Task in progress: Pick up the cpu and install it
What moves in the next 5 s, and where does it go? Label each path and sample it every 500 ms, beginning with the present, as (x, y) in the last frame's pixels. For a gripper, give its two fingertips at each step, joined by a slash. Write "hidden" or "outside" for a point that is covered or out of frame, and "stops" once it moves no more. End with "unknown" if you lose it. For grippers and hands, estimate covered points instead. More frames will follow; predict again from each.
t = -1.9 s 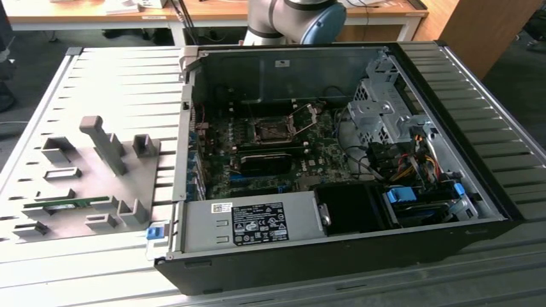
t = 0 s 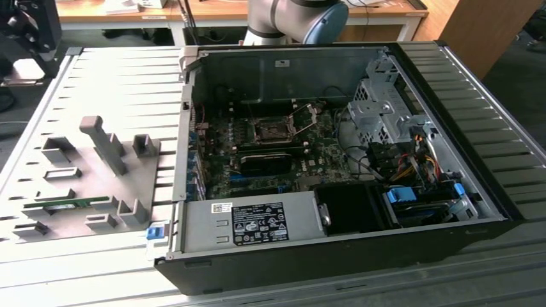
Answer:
square silver CPU: (25, 72) (36, 71) (47, 71) (58, 71) (67, 70) (75, 70) (84, 69) (93, 69) (103, 69) (112, 69) (123, 68)
gripper: (55, 91)/(17, 92) (65, 90)/(27, 91) (76, 89)/(38, 90) (86, 89)/(49, 90) (94, 88)/(57, 89) (101, 88)/(64, 89) (110, 87)/(73, 88) (118, 87)/(82, 87) (127, 86)/(90, 87) (136, 85)/(100, 86) (146, 85)/(110, 86)

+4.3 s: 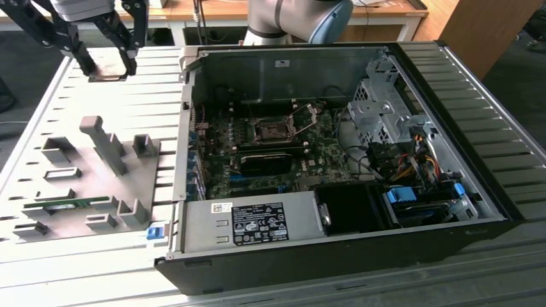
square silver CPU: (108, 69) (119, 69) (129, 68) (139, 67) (149, 67) (159, 67) (168, 66) (177, 66) (186, 65) (196, 65) (205, 64)
gripper: (132, 86)/(96, 87) (142, 85)/(107, 86) (152, 84)/(116, 85) (161, 84)/(126, 85) (171, 83)/(136, 84) (180, 83)/(145, 83) (189, 82)/(155, 83) (198, 82)/(164, 82) (207, 81)/(173, 82) (215, 81)/(181, 81) (223, 80)/(190, 81)

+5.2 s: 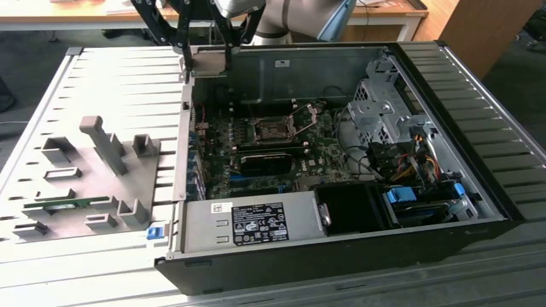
square silver CPU: (208, 64) (218, 63) (223, 61) (226, 58) (229, 56) (231, 54) (234, 52) (236, 50) (241, 46) (246, 43) (251, 42)
gripper: (227, 80)/(194, 80) (236, 79)/(203, 80) (241, 76)/(208, 77) (243, 73)/(211, 73) (245, 70)/(214, 71) (248, 68)/(216, 69) (250, 66)/(219, 66) (252, 63)/(221, 64) (252, 58)/(222, 59) (257, 55)/(228, 56) (269, 54)/(240, 54)

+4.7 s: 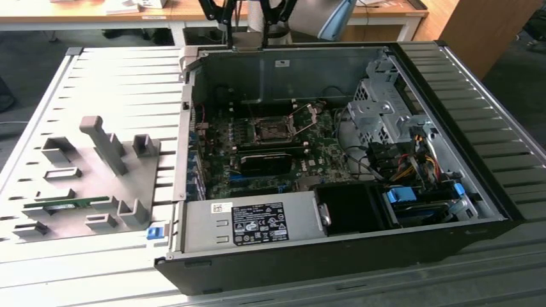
square silver CPU: (247, 42) (254, 42) (261, 42) (267, 42) (271, 42) (273, 43) stops
gripper: (262, 55)/(232, 55) (272, 54)/(243, 54) (277, 54)/(248, 54) (281, 54)/(253, 54) (284, 54)/(256, 55) (286, 55)/(258, 55) (288, 55)/(260, 55) stops

